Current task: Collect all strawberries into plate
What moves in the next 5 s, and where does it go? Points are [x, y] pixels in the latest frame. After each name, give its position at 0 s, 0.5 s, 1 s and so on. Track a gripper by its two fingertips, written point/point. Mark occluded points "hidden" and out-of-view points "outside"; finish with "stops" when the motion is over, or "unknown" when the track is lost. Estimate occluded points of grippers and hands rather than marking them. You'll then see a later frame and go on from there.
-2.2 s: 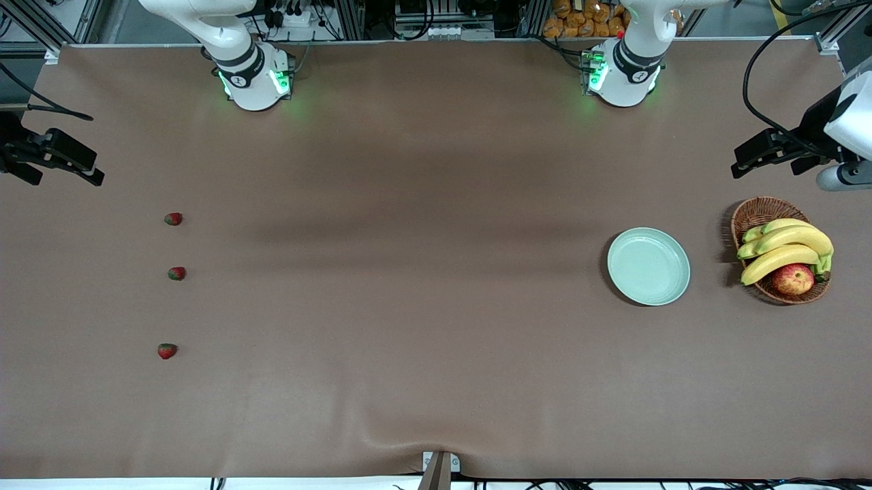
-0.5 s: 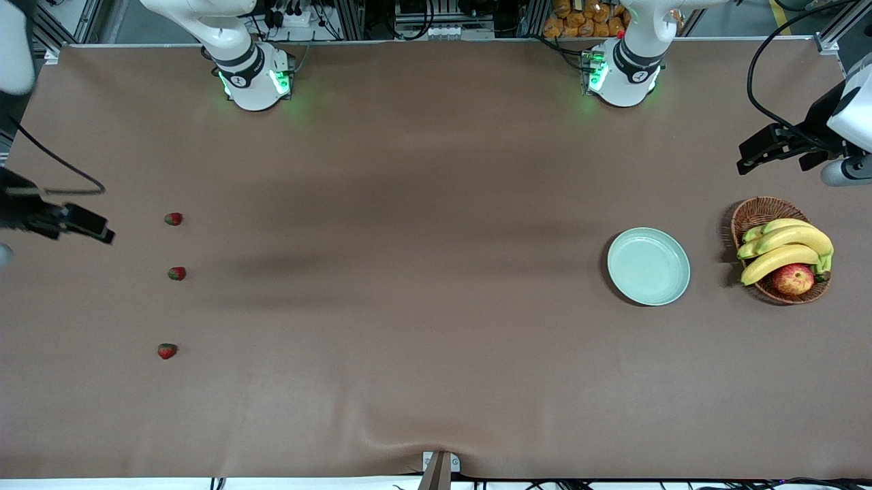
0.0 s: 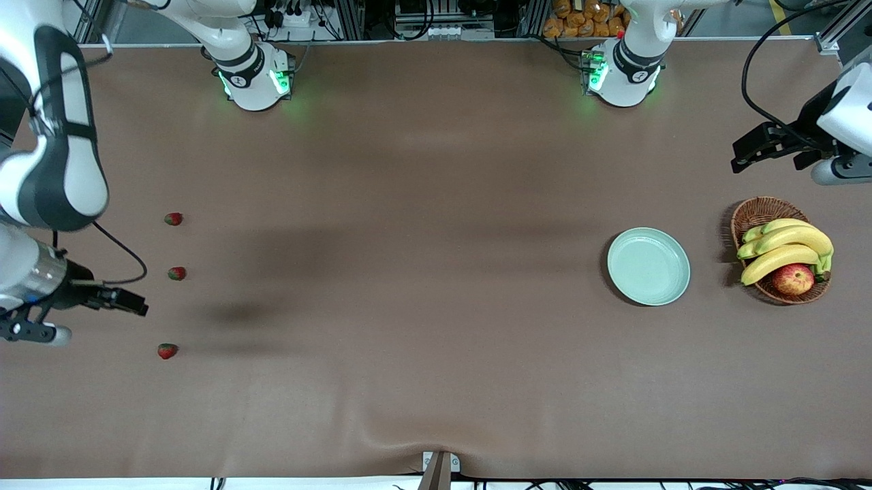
red strawberry: [168, 351] [168, 351] [168, 351] [168, 351] [168, 352] [168, 354] [168, 356] [216, 356] [266, 355] hidden hidden
robot's left gripper: [735, 169]/[792, 165] [719, 169]/[775, 164] [707, 169]/[764, 166] [705, 170]/[761, 166] [703, 170]/[760, 166] [703, 170]/[759, 167] [702, 171]/[758, 167] [701, 171]/[757, 168] [698, 176]/[753, 173] [690, 189]/[743, 185] [689, 191]/[742, 188]
robot's right gripper: [102, 306]/[144, 312] [111, 340]/[151, 343] [138, 351]/[168, 353] [150, 348]/[177, 350] [158, 347]/[178, 347] [157, 349]/[176, 349] [161, 351]/[174, 350] [189, 353]/[200, 354] [279, 345]/[288, 350] [365, 322]/[374, 328] [450, 281]/[459, 287]

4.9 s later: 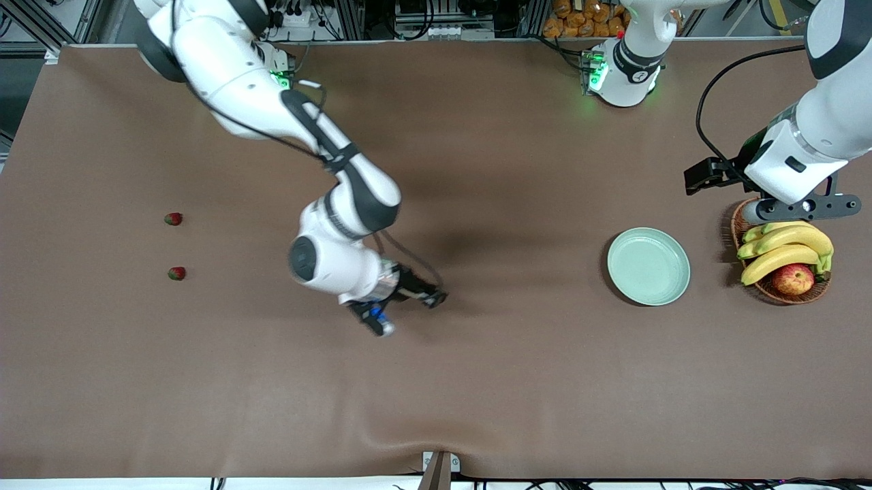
robot's left gripper: [689, 191]/[742, 187] [687, 193]/[739, 190] [677, 205]/[727, 201] [609, 232]/[656, 226] [529, 239]/[569, 227] [502, 238]/[536, 226] [494, 239]/[522, 229] [495, 236]/[517, 228] [502, 236]/[514, 232] [570, 254]/[583, 250] [634, 264]/[646, 262]
robot's right gripper: [437, 289]/[445, 295] [484, 253]/[492, 258] [482, 243]/[502, 256] [417, 261]/[446, 279] [330, 287]/[363, 306] [248, 292]/[284, 305] [172, 278]/[209, 285] [146, 271]/[181, 273] [144, 272]/[173, 271] [155, 272]/[181, 272] [168, 273]/[181, 273]

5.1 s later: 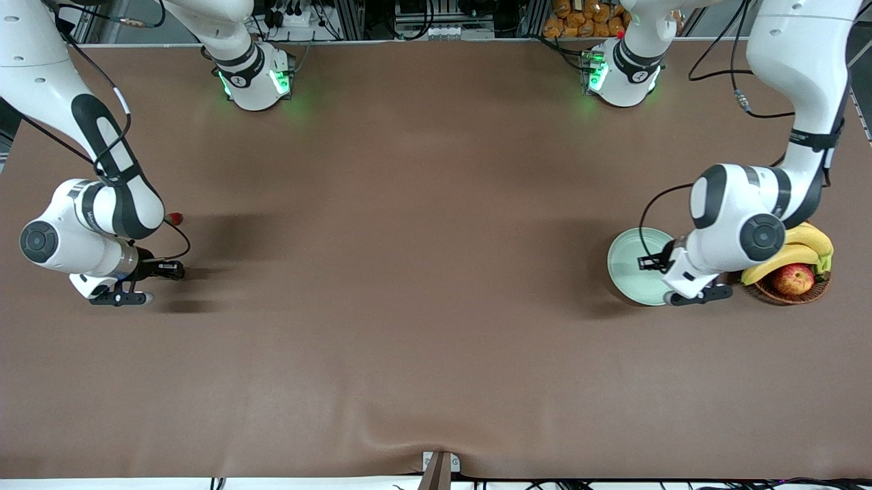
red strawberry: hidden hidden hidden [315, 291] [380, 283] hidden hidden [511, 238] [510, 241] [510, 242] hidden
robot's left gripper: [641, 266]/[654, 264] [646, 273]/[666, 271] [657, 284]/[696, 279] [643, 285]/[685, 282] [602, 279]/[643, 272] [584, 276]/[623, 268] [582, 276]/[621, 267] [582, 277]/[620, 267] [552, 262]/[590, 254] [496, 247]/[531, 238] [486, 244]/[519, 235]
robot's right gripper: [168, 273]/[181, 273] [170, 276]/[181, 276] [209, 298]/[220, 299] [307, 289]/[317, 294] [406, 281]/[414, 289] [474, 259]/[482, 266] [501, 235]/[511, 242] [488, 237]/[513, 256] [449, 263]/[474, 286] [382, 294]/[407, 318] [284, 309]/[313, 330]

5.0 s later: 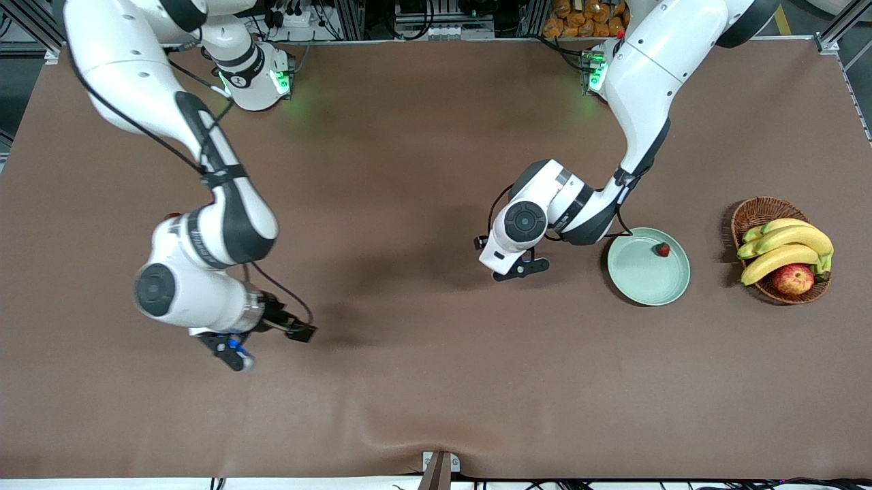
red strawberry: [173, 219] hidden [173, 219] [173, 219] hidden hidden hidden hidden hidden [231, 277] [313, 292]
robot's left gripper: [486, 244]/[519, 235] [496, 243]/[523, 237] [504, 243]/[515, 240] [544, 259]/[555, 256] [609, 267]/[621, 265] [640, 271]/[658, 269] [637, 285]/[678, 283] [608, 292]/[651, 290] [546, 285]/[587, 275] [543, 290]/[583, 279] [546, 293]/[586, 282]
robot's right gripper: [285, 309]/[314, 330] [199, 296]/[233, 307] [152, 260]/[190, 263] [130, 230]/[166, 229] [153, 218]/[185, 218] [152, 220]/[183, 219] [163, 220]/[182, 219] [167, 221]/[177, 221] [162, 252]/[174, 252] [212, 284]/[223, 286] [303, 295]/[313, 301]

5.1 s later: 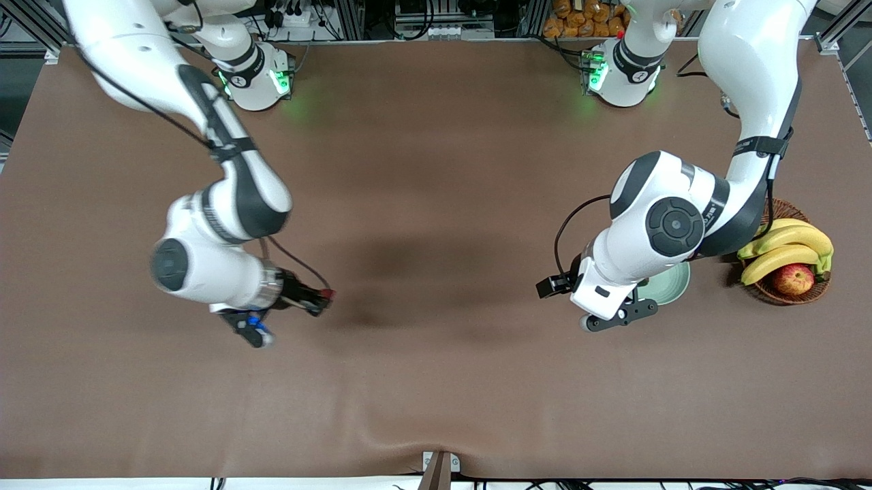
red strawberry: [326, 294] [391, 282] [455, 270] [510, 262] [517, 269] [514, 263] [514, 263] hidden hidden hidden hidden
robot's left gripper: [546, 293]/[586, 282] [542, 291]/[581, 280] [542, 291]/[580, 278] [542, 290]/[579, 274] [543, 287]/[579, 272] [529, 279]/[565, 266] [502, 274]/[537, 263] [492, 272]/[524, 259] [500, 270]/[524, 261] [506, 269]/[517, 265] [537, 280]/[549, 275]
robot's right gripper: [317, 295]/[326, 302] [416, 297]/[423, 305] [478, 277]/[484, 285] [502, 250]/[514, 263] [484, 265]/[502, 289] [416, 298]/[434, 328] [314, 307]/[340, 334] [196, 284]/[227, 306] [111, 214]/[158, 227] [73, 192]/[121, 205] [58, 198]/[111, 206]

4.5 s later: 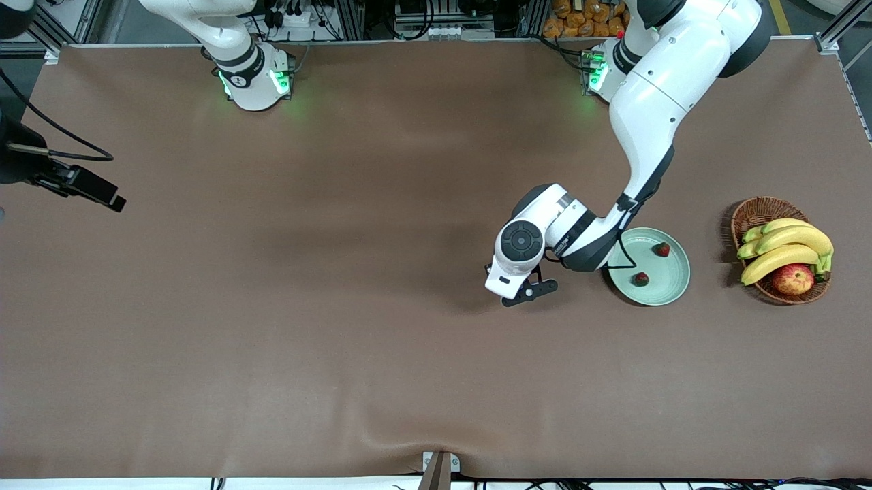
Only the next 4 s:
robot's left gripper: [506, 269]/[517, 265] [541, 281]/[552, 276] [591, 282]/[604, 279] [634, 281]/[648, 280] [624, 279]/[654, 276] [666, 287]/[709, 277] [690, 271]/[739, 260] [689, 242]/[743, 231] [705, 217]/[760, 207]
robot's right gripper: [74, 193]/[122, 206] [56, 197]/[109, 205] [55, 192]/[113, 199] [53, 194]/[112, 200] [45, 197]/[106, 198] stops

